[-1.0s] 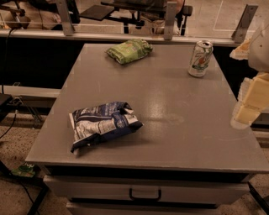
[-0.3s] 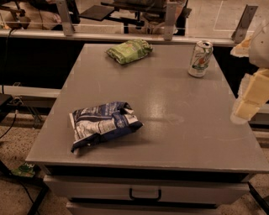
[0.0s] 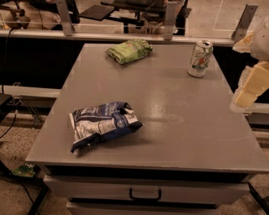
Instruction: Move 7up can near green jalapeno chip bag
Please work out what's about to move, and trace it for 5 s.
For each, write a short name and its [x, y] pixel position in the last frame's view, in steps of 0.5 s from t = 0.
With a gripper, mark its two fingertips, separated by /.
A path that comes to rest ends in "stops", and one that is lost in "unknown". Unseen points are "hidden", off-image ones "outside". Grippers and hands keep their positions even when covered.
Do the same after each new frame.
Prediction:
7up can: [200, 59] [200, 59] [200, 59] [200, 59] [200, 59] [200, 58] [200, 56] [189, 49] [169, 47] [158, 47] [153, 46]
robot gripper: [235, 109]/[233, 48] [229, 93]/[234, 43] [221, 78]/[234, 39] [208, 71]/[223, 41] [199, 67]/[211, 43] [195, 65]/[205, 46] [193, 60]/[201, 49] [182, 53]/[190, 43] [163, 52]/[170, 42] [152, 50]/[160, 41] [147, 50]/[154, 41]

